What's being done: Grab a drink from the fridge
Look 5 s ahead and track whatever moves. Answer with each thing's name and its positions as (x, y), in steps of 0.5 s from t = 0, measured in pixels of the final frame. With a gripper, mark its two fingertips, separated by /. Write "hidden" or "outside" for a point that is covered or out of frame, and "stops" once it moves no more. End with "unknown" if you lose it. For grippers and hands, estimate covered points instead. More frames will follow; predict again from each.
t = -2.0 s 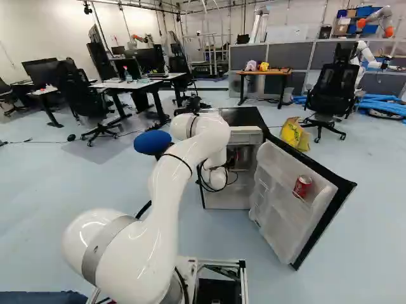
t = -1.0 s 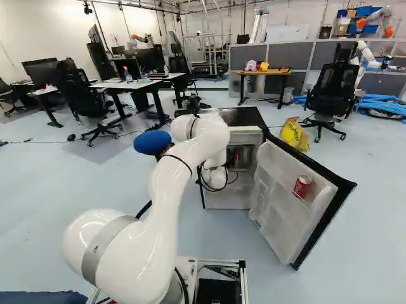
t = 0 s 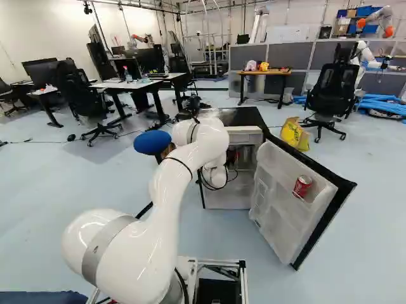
red soda can: (227, 154) (227, 154) (227, 154) (227, 154) (227, 155) (225, 156) (224, 157) (223, 158) (221, 159) stops
robot gripper: (219, 154)/(236, 155) (220, 154)/(235, 154) (221, 153)/(234, 154) (222, 154)/(232, 154) (222, 154)/(230, 155) (221, 156)/(229, 156) (220, 157)/(229, 157) (218, 158)/(227, 158) (216, 158)/(226, 159) stops

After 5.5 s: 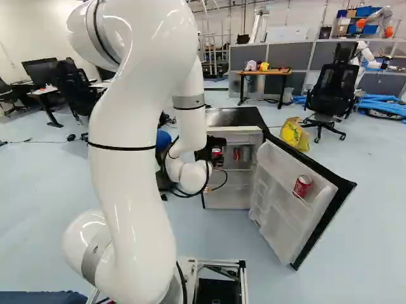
red soda can: (217, 158) (216, 155) (216, 152) (216, 150) (215, 147) (215, 143) (214, 139) (214, 134) (214, 131) (214, 127) (214, 123)
robot gripper: (211, 155)/(223, 156) (211, 153)/(222, 153) (210, 150)/(222, 151) (209, 148)/(222, 148) (209, 145)/(222, 146) (208, 141)/(221, 142) (207, 136)/(221, 137) (207, 131)/(221, 132) (207, 128)/(221, 129) (208, 124)/(221, 124) (208, 119)/(221, 120)

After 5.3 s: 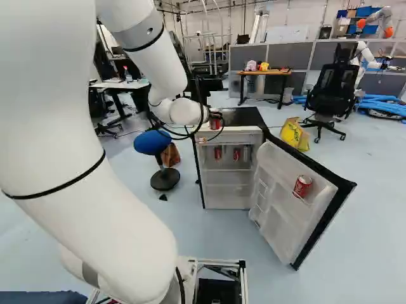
red soda can: (214, 120) (215, 118) (215, 116) (215, 113) (216, 109) (216, 107) (216, 108) (216, 110) (216, 112) stops
robot gripper: (208, 117)/(221, 117) (209, 114)/(221, 115) (209, 112)/(221, 112) (210, 109)/(221, 110) (210, 106)/(221, 107) (211, 105)/(222, 105) (211, 105)/(222, 106) (211, 107)/(222, 108) (211, 110)/(222, 110) (212, 112)/(223, 113) (209, 112)/(225, 112)

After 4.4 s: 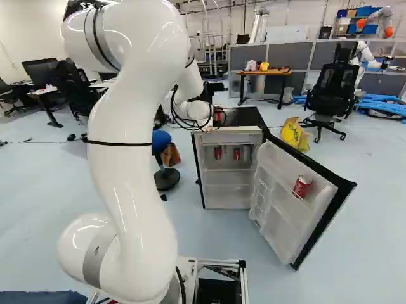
robot gripper: (212, 112)/(223, 113) (210, 112)/(225, 112) (207, 112)/(227, 111) (207, 113)/(229, 114) (209, 115)/(232, 117) (213, 116)/(236, 117) (218, 117)/(243, 120) (223, 118)/(249, 122) (232, 122)/(263, 126) (241, 127)/(276, 130) (248, 134)/(286, 143)

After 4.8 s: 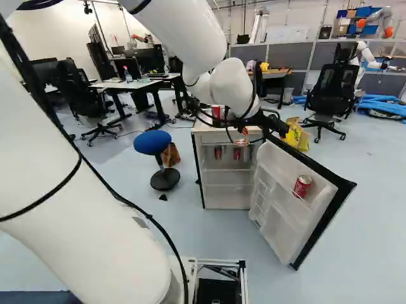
robot gripper: (246, 132)/(284, 139) (251, 137)/(289, 149) (259, 137)/(291, 155) (267, 134)/(300, 153) (275, 132)/(308, 151) (284, 132)/(317, 151) (290, 133)/(321, 152) (294, 133)/(325, 153) (295, 137)/(325, 156) (293, 143)/(322, 162) (291, 147)/(320, 166)

